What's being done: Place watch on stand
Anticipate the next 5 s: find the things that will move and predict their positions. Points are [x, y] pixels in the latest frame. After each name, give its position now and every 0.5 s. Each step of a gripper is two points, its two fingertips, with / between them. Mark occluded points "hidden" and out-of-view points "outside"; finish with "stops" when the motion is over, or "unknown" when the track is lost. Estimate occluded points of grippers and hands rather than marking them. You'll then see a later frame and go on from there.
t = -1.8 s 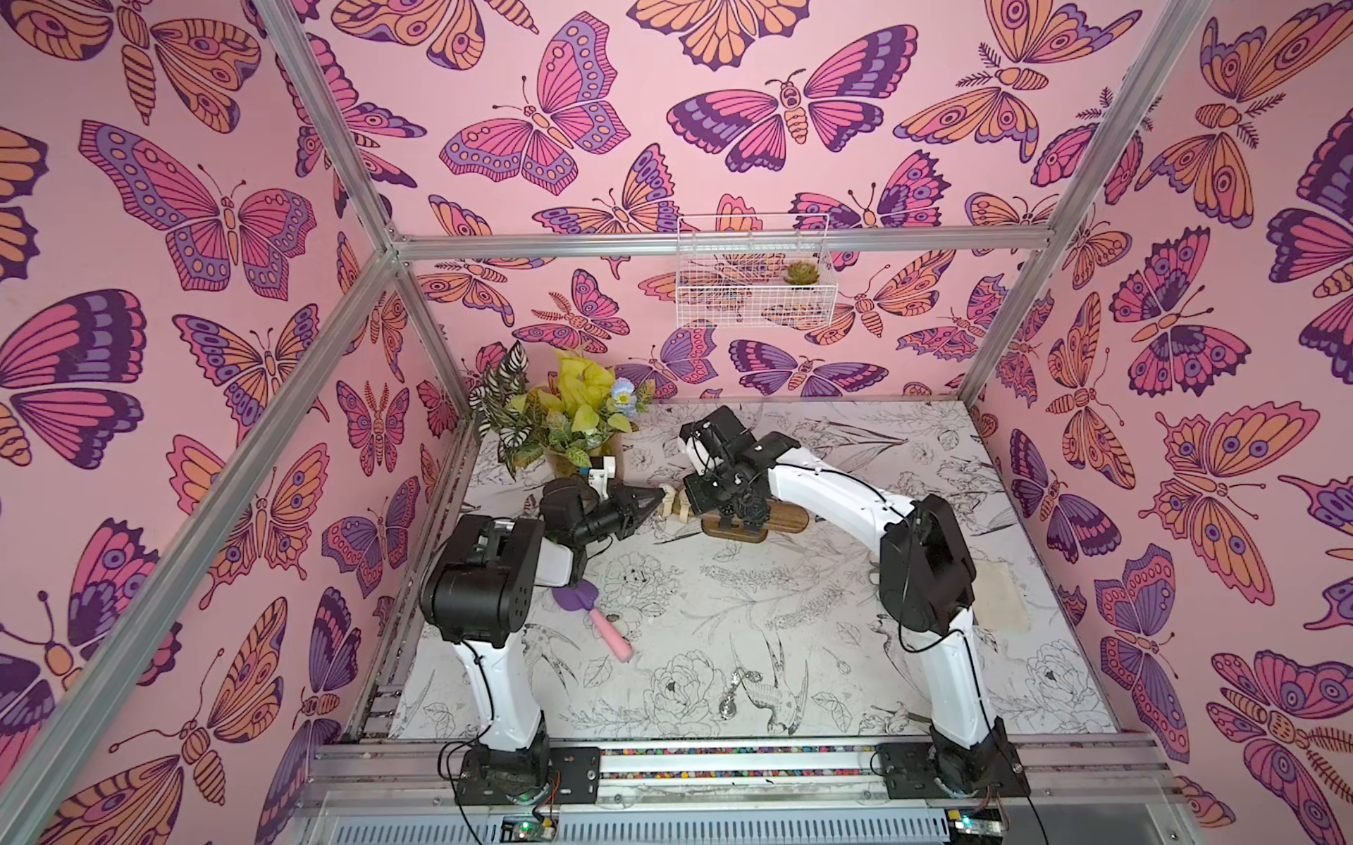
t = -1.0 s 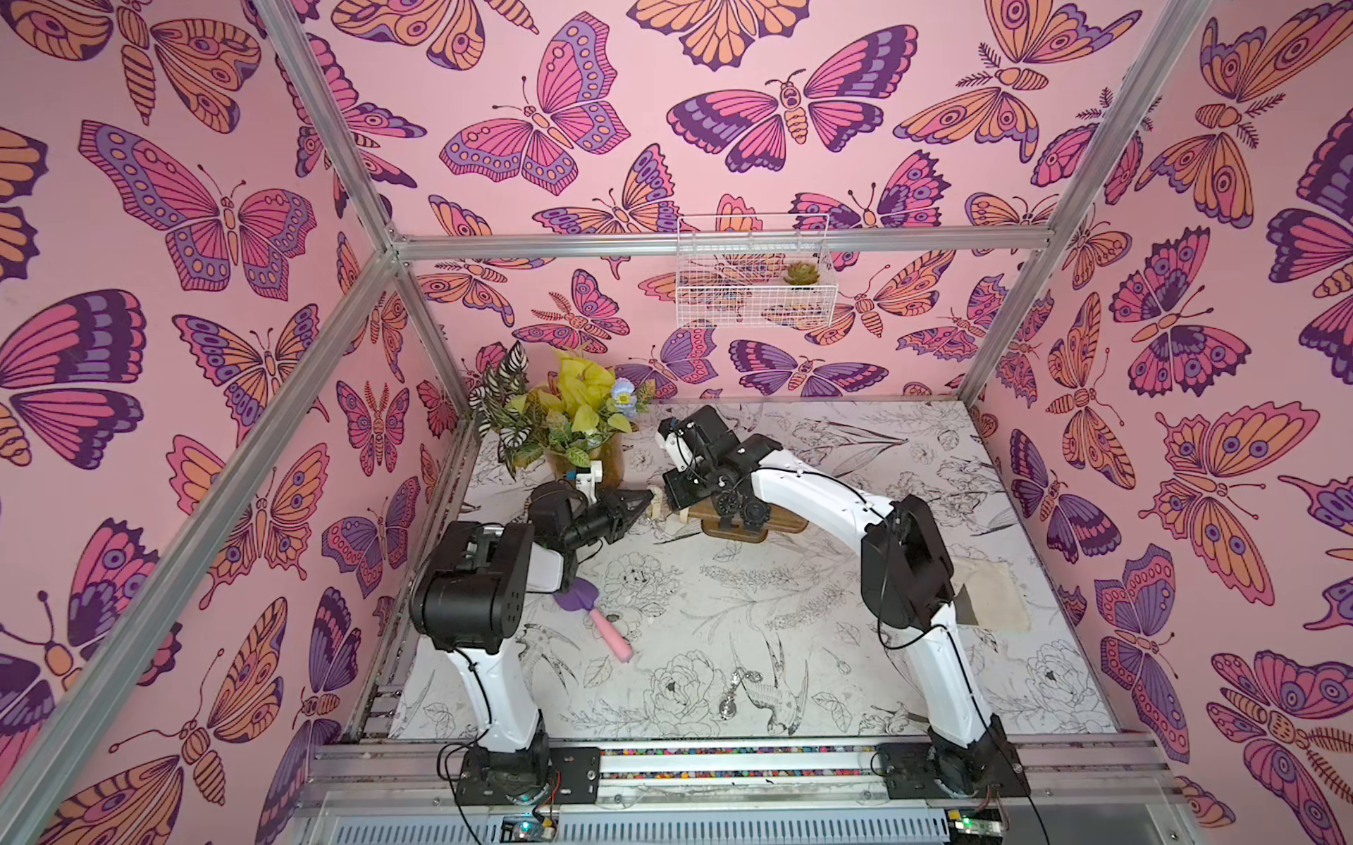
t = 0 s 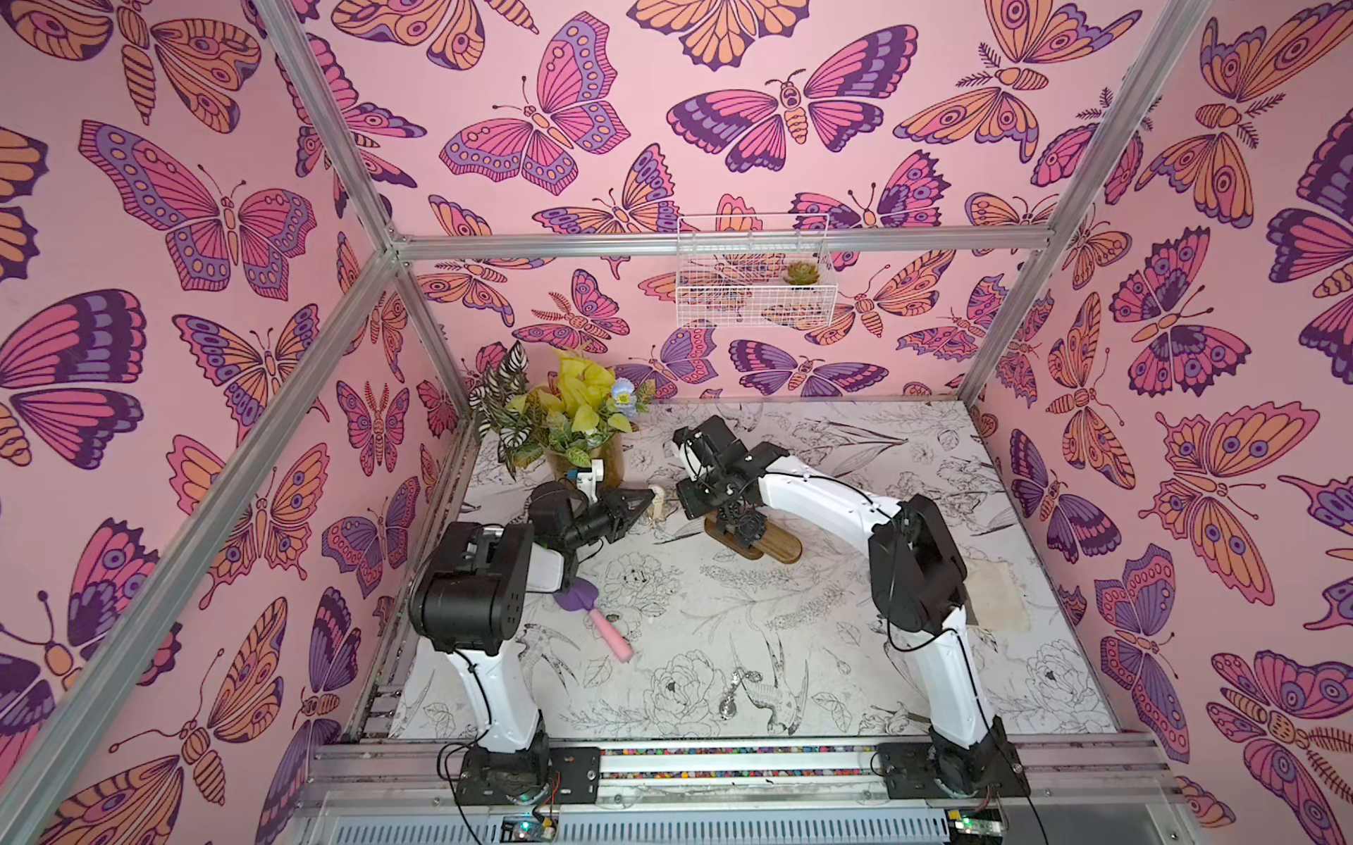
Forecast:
robot's left gripper: [653, 496]/[654, 494] [653, 496]/[654, 493] [655, 486]/[656, 484] [669, 485]/[670, 483] [670, 490]/[672, 488] [668, 496]/[669, 495] [667, 507]/[668, 505] [667, 507]/[668, 505] [667, 507]/[668, 505] [676, 515]/[678, 514] [679, 507]/[680, 506]
robot's right gripper: [686, 500]/[686, 500] [700, 521]/[700, 521] [747, 578]/[748, 578] [787, 563]/[788, 563] [801, 525]/[801, 525] [743, 506]/[744, 506] [689, 507]/[690, 507] [682, 509]/[683, 509] [691, 505]/[691, 505] [699, 510]/[699, 510] [731, 498]/[731, 498]

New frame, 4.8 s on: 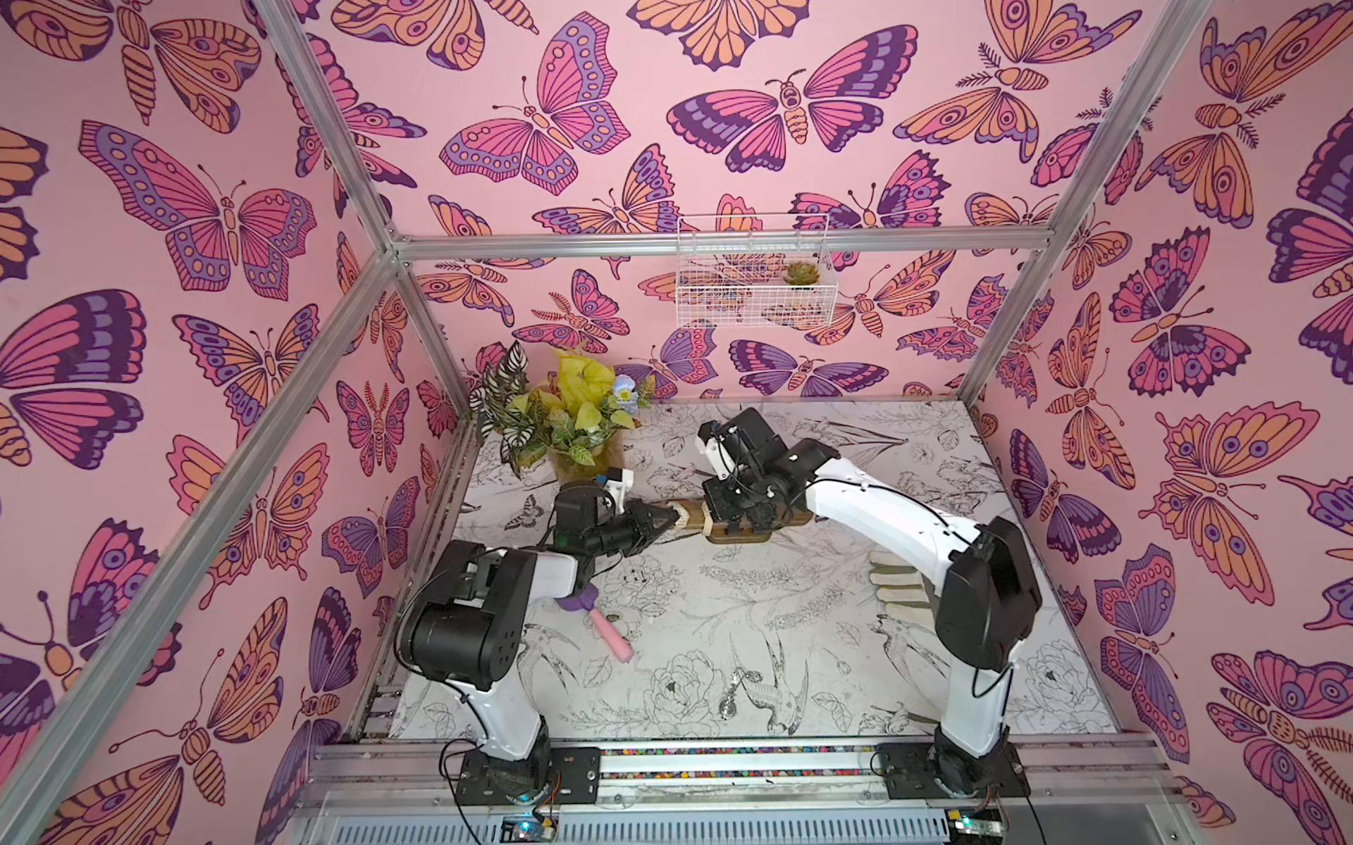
robot's left gripper: [678, 517]/[679, 516] [680, 505]/[682, 503] [681, 504]/[682, 502] [682, 503]/[684, 502] [685, 504]/[686, 502] [695, 512]/[696, 510] [693, 517]/[695, 514] [687, 521]/[693, 514] [672, 514]/[679, 510] [654, 530]/[659, 526] [648, 530]/[653, 525]
robot's right gripper: [708, 501]/[708, 501] [784, 511]/[785, 511] [801, 525]/[801, 525] [797, 509]/[797, 509] [796, 505]/[797, 505] [796, 505]/[796, 505] [795, 506]/[795, 506] [796, 508]/[796, 508] [768, 503]/[768, 503] [693, 511]/[694, 511] [687, 513]/[688, 513]

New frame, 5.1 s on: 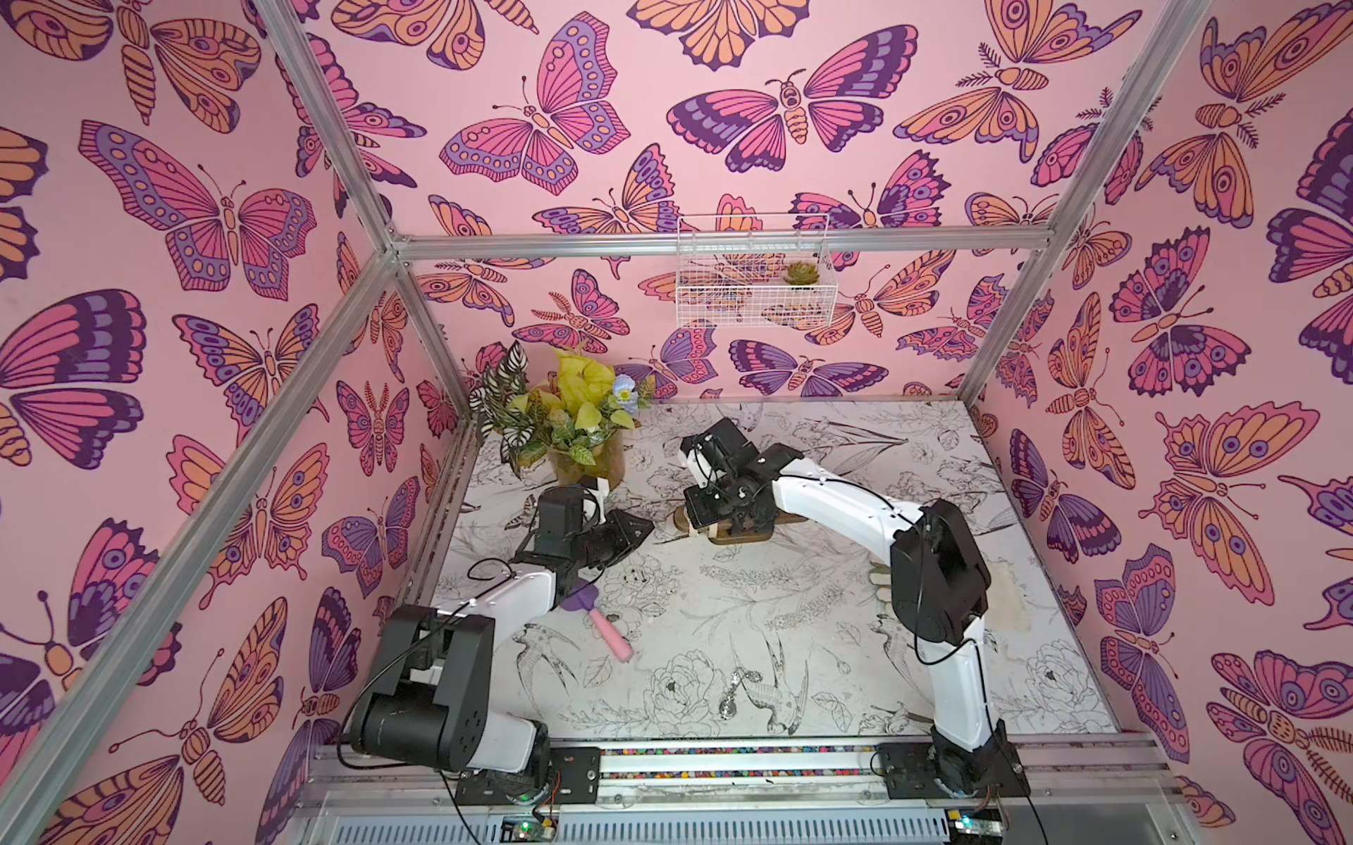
robot's left gripper: [648, 530]/[653, 525] [647, 529]/[652, 525] [647, 527]/[653, 523] [653, 539]/[662, 535] [651, 554]/[660, 550] stops
robot's right gripper: [688, 514]/[689, 514] [719, 495]/[720, 495] [770, 548]/[771, 548] [765, 639]/[774, 632] [752, 661]/[765, 651] [739, 688]/[752, 677] [725, 684]/[737, 673] [714, 659]/[726, 649] [733, 688]/[744, 678] [726, 713]/[738, 703] [714, 698]/[717, 695]

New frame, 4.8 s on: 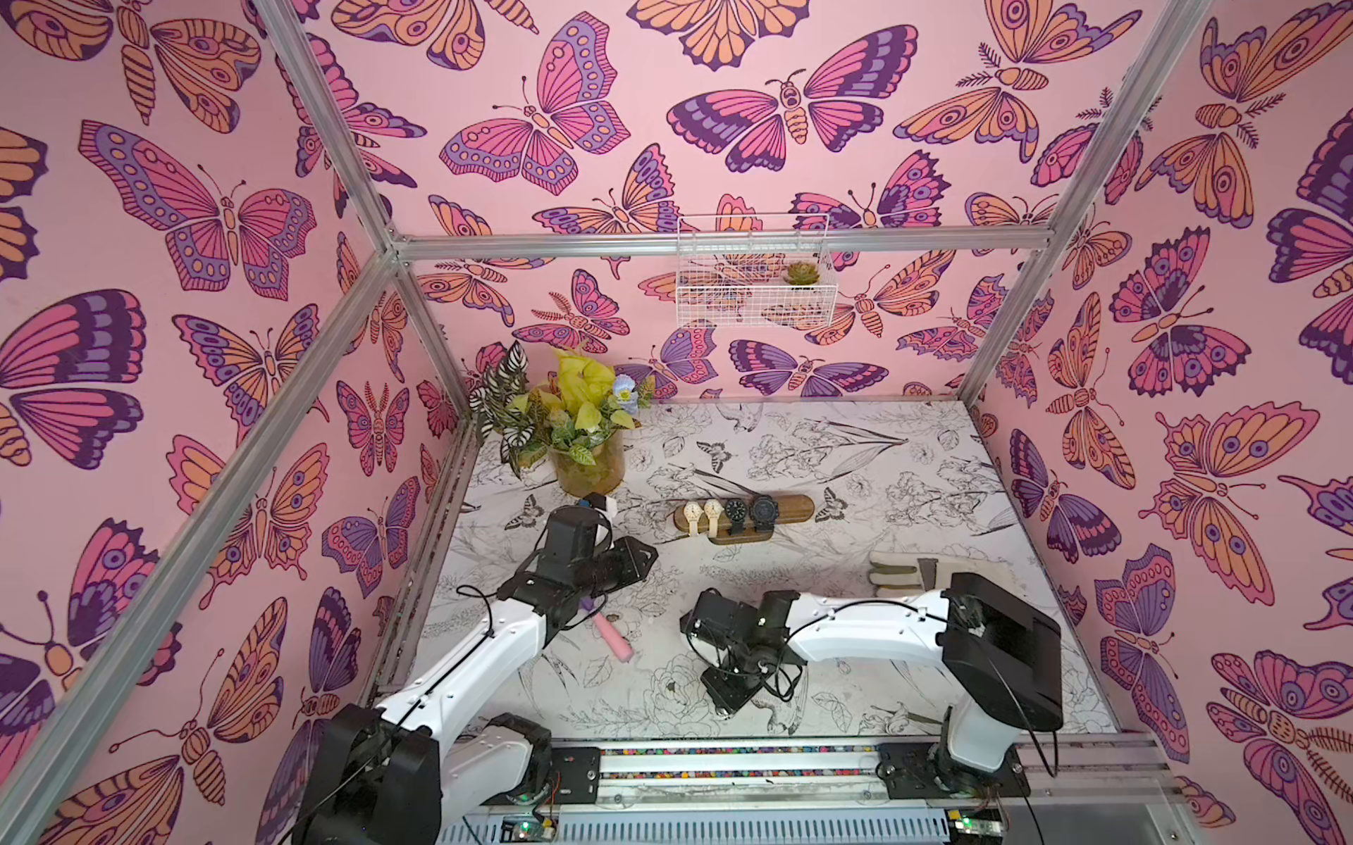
silver metal watch: [721, 699] [715, 691] [717, 687] [717, 687] [717, 687] [717, 687] [717, 687] [717, 687] [722, 682] [738, 645] [760, 587]
robot's left gripper: [646, 557]/[656, 552] [646, 557]/[656, 553] [647, 551]/[657, 547] [655, 540]/[665, 536] [675, 537]/[687, 536] [636, 531]/[649, 527] [619, 535]/[631, 529] [620, 537]/[632, 531] [622, 535]/[634, 529] [631, 535]/[643, 529] [684, 545]/[702, 548]
robot's right gripper: [716, 704]/[723, 697] [715, 695]/[718, 692] [722, 637]/[722, 637] [752, 582]/[752, 582] [764, 567]/[765, 566] [734, 669]/[744, 656] [718, 692]/[728, 671] [723, 690]/[729, 675] [726, 682]/[727, 677] [736, 626]/[739, 623] [757, 563]/[760, 562]

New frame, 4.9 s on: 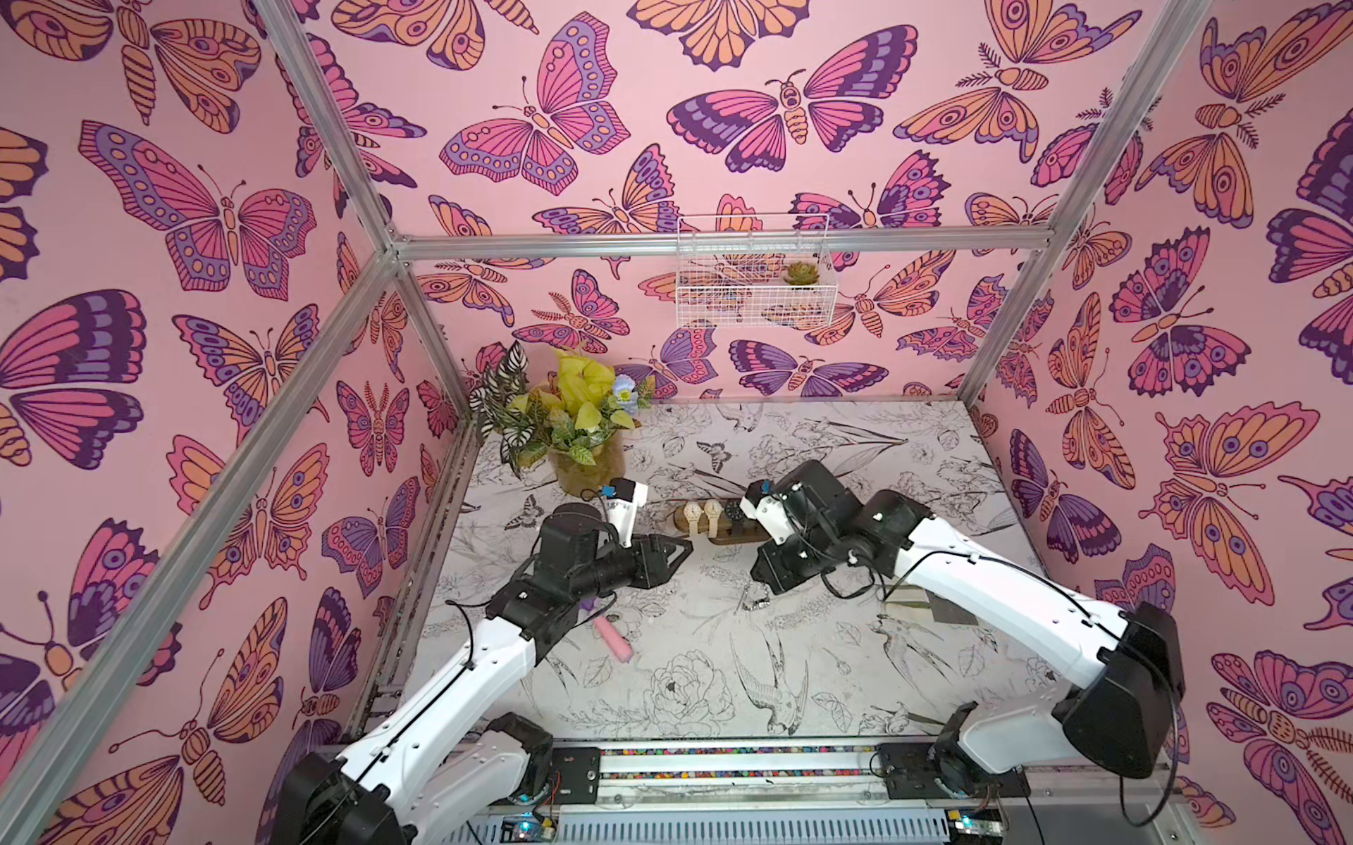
silver metal watch: [755, 598] [767, 568] [763, 570] [763, 570] [761, 569] [761, 568] [761, 567] [754, 554] [727, 528] [703, 520] [697, 523]
robot's left gripper: [674, 544]/[691, 545] [722, 551]/[741, 563] [744, 557]/[762, 570] [756, 572]/[772, 585] [766, 572]/[779, 582] [773, 577]/[776, 580] [774, 574]/[776, 576] [773, 558]/[776, 559] [746, 528]/[748, 529] [709, 512]/[712, 513] [709, 520]/[712, 520]
robot's right gripper: [753, 575]/[756, 574] [765, 533]/[768, 533] [760, 553]/[763, 553] [756, 553]/[759, 553] [755, 552]/[758, 552] [755, 552]/[758, 552] [751, 556]/[760, 556] [766, 523]/[776, 525] [793, 508]/[804, 508] [790, 504]/[801, 502] [772, 503]/[772, 503]

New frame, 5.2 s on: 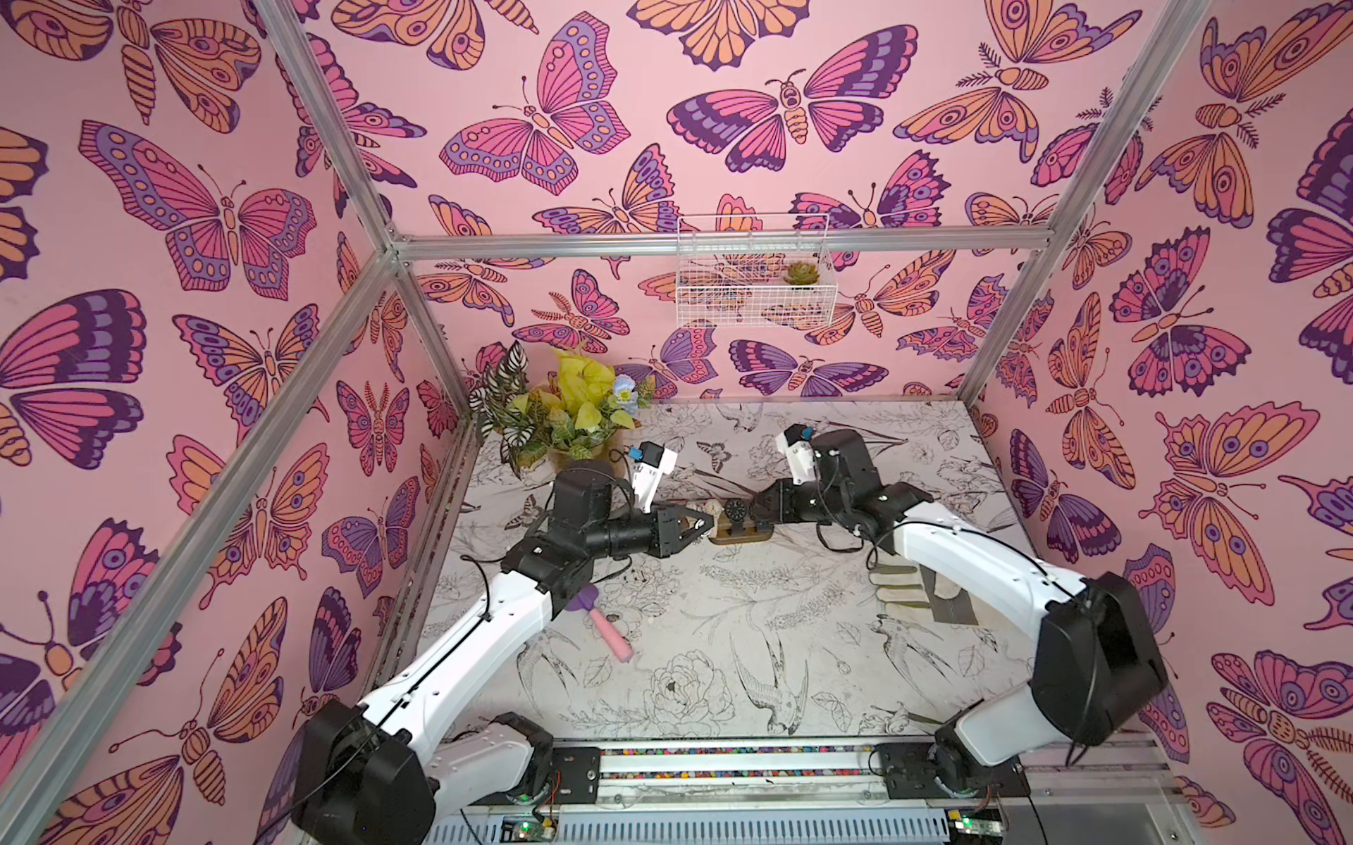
silver metal watch: [698, 524] [696, 524] [696, 524] [706, 521] [725, 520] [733, 513] stops
robot's left gripper: [710, 520]/[713, 521] [709, 520]/[711, 521] [707, 519]/[710, 520] [715, 516]/[717, 516] [739, 513]/[741, 513] [749, 500]/[751, 500] [754, 495]/[756, 495] [754, 499]/[762, 498] [756, 504]/[763, 503] [758, 507]/[761, 506] [754, 497]/[756, 497]
robot's right gripper: [757, 498]/[758, 498] [748, 510]/[748, 510] [750, 508]/[750, 508] [770, 506]/[777, 504] [739, 524]/[745, 518] [735, 524]/[739, 518] [736, 520]/[737, 519] [739, 523]/[739, 523] [740, 534]/[740, 534] stops

